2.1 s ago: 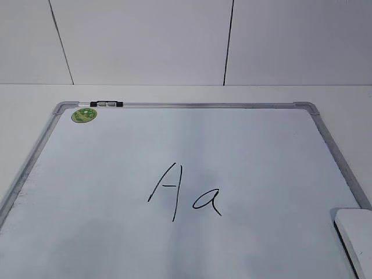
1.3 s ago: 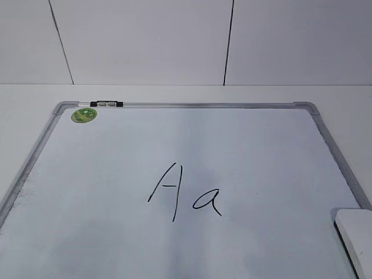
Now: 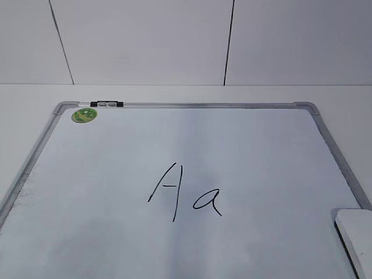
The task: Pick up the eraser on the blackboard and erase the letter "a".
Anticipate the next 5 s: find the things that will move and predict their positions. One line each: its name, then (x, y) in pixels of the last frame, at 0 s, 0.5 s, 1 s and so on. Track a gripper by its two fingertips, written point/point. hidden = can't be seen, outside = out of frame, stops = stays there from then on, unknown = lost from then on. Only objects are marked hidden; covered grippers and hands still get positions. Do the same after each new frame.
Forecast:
right gripper: outside outside outside outside outside outside outside (370, 242)/(371, 242) (366, 251)/(371, 250) (361, 261)/(371, 260) (353, 255)/(371, 254)

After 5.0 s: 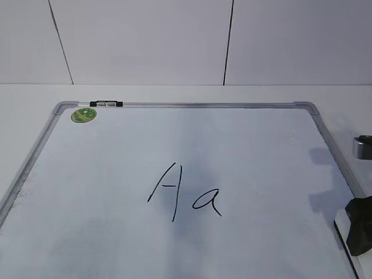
white rectangular eraser: (371, 251) (371, 251) (371, 251) (371, 251) (371, 251) (371, 251) (371, 251) (371, 251) (370, 248) (367, 242) (357, 232)
right gripper: (353, 255)/(371, 254) (352, 260)/(371, 259) (350, 257)/(371, 256) (350, 256)/(371, 255) (350, 256)/(371, 254) (350, 256)/(371, 253) (350, 256)/(371, 253) (350, 255)/(371, 253) (349, 251)/(371, 249) (346, 239)/(371, 239) (334, 226)/(371, 229)

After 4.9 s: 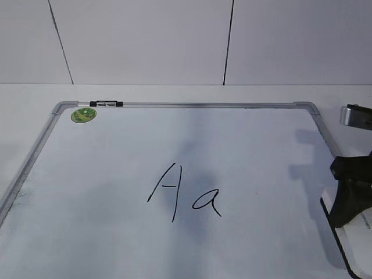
white rectangular eraser: (358, 232) (353, 232) (345, 230) (347, 231) (348, 231) (348, 231) (345, 226) (332, 205) (318, 183) (276, 186) (258, 192)
left gripper: outside outside outside (0, 170)/(2, 169) (2, 178)/(7, 176) (5, 187)/(12, 185) (7, 193)/(16, 192) stops
right gripper: (335, 227)/(371, 229) (329, 225)/(371, 229) (319, 222)/(371, 231) (321, 223)/(371, 230) (323, 224)/(371, 229) (323, 224)/(371, 229) (320, 219)/(369, 223) (307, 200)/(355, 199) (294, 180)/(342, 176) (254, 185)/(296, 172) (237, 193)/(278, 179)

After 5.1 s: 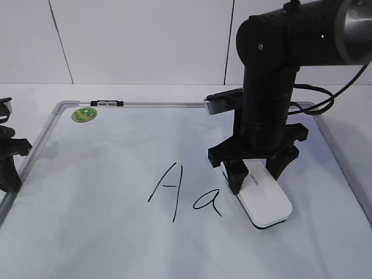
white rectangular eraser: (256, 193) (250, 198) (245, 202) (236, 207) (225, 216) (223, 217) (233, 205) (234, 203) (229, 207) (223, 211) (218, 215)
right gripper: (235, 194)/(276, 180) (229, 199)/(269, 186) (224, 204)/(264, 191) (216, 209)/(255, 195) (203, 219)/(242, 200) (201, 220)/(241, 202) (212, 205)/(252, 194) (213, 203)/(253, 192) (207, 208)/(247, 195) (202, 213)/(242, 198) (196, 217)/(236, 201)

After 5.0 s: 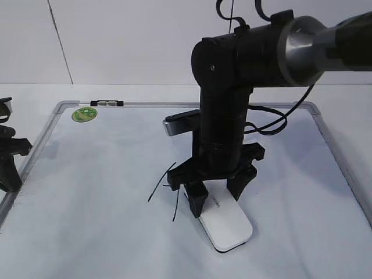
white rectangular eraser: (218, 215) (217, 216) (217, 215) (223, 203) (232, 162) (277, 110) (319, 82) (342, 91) (354, 121) (350, 139) (345, 151)
right gripper: (196, 217)/(236, 201) (195, 218)/(235, 202) (195, 216)/(236, 202) (202, 204)/(242, 191) (210, 163)/(251, 149) (253, 109)/(299, 100) (294, 80)/(345, 74) (317, 88)/(365, 84) (329, 116)/(371, 113) (325, 135)/(371, 134) (322, 147)/(370, 147)

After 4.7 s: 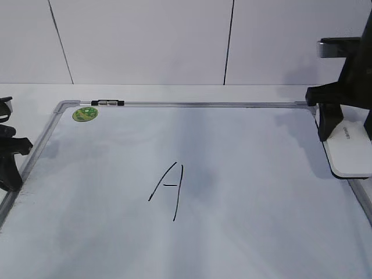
white rectangular eraser: (347, 145) (345, 154) (343, 161) (342, 169) (342, 169) (339, 171) (337, 174) stops
right gripper: (323, 141)/(371, 141) (322, 150)/(368, 151) (322, 159)/(367, 158) (322, 168)/(366, 166) (321, 168)/(365, 166) (318, 171)/(361, 169) (315, 173)/(358, 172) (315, 175)/(358, 173) (313, 169)/(355, 167) (312, 146)/(353, 145) (315, 128)/(356, 127)

